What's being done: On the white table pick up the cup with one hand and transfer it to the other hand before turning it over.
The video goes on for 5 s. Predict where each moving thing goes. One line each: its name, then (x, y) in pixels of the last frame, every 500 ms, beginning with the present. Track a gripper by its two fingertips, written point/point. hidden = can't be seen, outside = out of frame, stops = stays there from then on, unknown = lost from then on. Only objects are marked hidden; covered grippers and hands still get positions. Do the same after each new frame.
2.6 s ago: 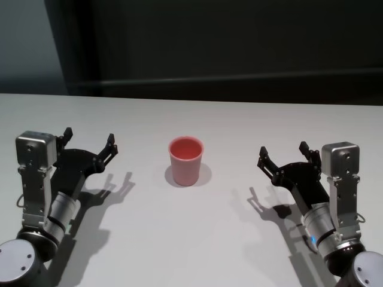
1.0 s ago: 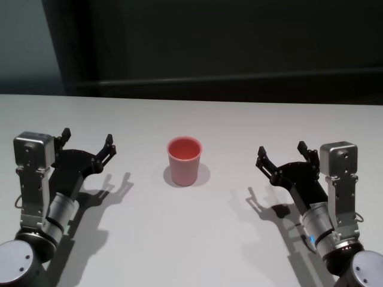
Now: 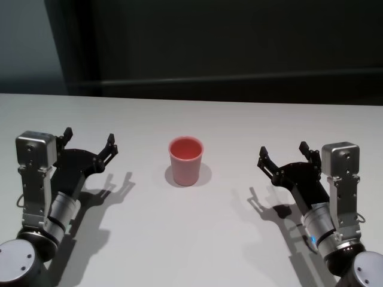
robot's left gripper: (70, 131)/(109, 137) (70, 131)/(109, 137) (67, 127)/(106, 135) (73, 109)/(112, 126) (106, 93)/(138, 124) (135, 89)/(154, 130) (155, 101)/(159, 144) (171, 122)/(164, 163) (181, 134)/(166, 171) (187, 140)/(170, 175) (191, 146)/(172, 179)

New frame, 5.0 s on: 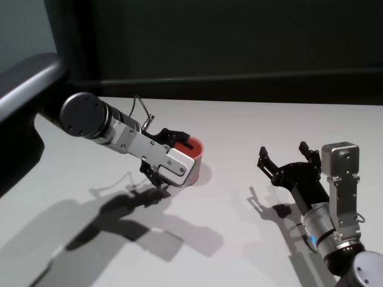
pink plastic cup: (185, 161) (185, 161) (185, 161) (186, 162) (190, 166) (193, 154) (197, 133) (197, 108) (197, 84) (208, 68) (224, 59)
robot's left gripper: (191, 146)/(172, 179) (194, 148)/(175, 181) (194, 154)/(178, 183) (194, 166)/(183, 185) (190, 175)/(186, 183) (194, 169)/(193, 172) (204, 146)/(204, 150) (206, 117)/(207, 120) (207, 91)/(209, 94) (218, 76)/(220, 78) (235, 67)/(237, 69)

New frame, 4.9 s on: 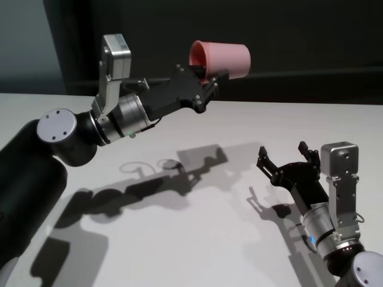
pink plastic cup: (219, 62) (246, 51) (251, 52) stops
robot's left gripper: (231, 69)/(233, 71) (251, 61)/(253, 64) (260, 61)/(262, 63) stops
robot's right gripper: (263, 147)/(300, 143) (263, 147)/(300, 143) (263, 147)/(300, 143) (263, 147)/(300, 143) (264, 146)/(301, 143) (276, 138)/(312, 139) (301, 124)/(325, 134) (316, 107)/(320, 123) (316, 89)/(306, 108) (315, 78)/(296, 98) (304, 71)/(285, 90)

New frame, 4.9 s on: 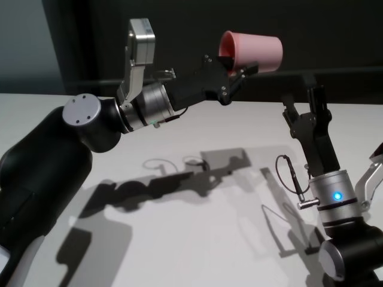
robot's right gripper: (306, 73)/(287, 92) (301, 63)/(282, 82) (302, 56)/(281, 74) (296, 57)/(275, 75) (290, 57)/(269, 75) (287, 51)/(265, 69) (286, 44)/(264, 62) (285, 42)/(262, 59) (281, 41)/(258, 58) (279, 40)/(256, 57) (277, 40)/(257, 56)

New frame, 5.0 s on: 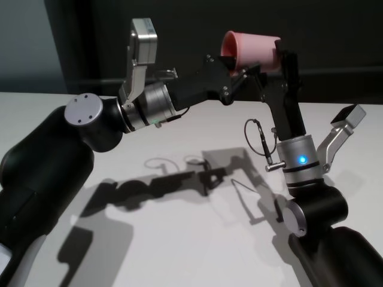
robot's left gripper: (260, 62)/(261, 65) (260, 62)/(261, 65) (260, 60)/(263, 66) (256, 56)/(265, 72) (236, 60)/(252, 87) (202, 66)/(226, 93) (160, 71)/(191, 90) (130, 82)/(164, 95) (113, 96)/(149, 104) (99, 105)/(136, 110) (96, 112)/(133, 116)

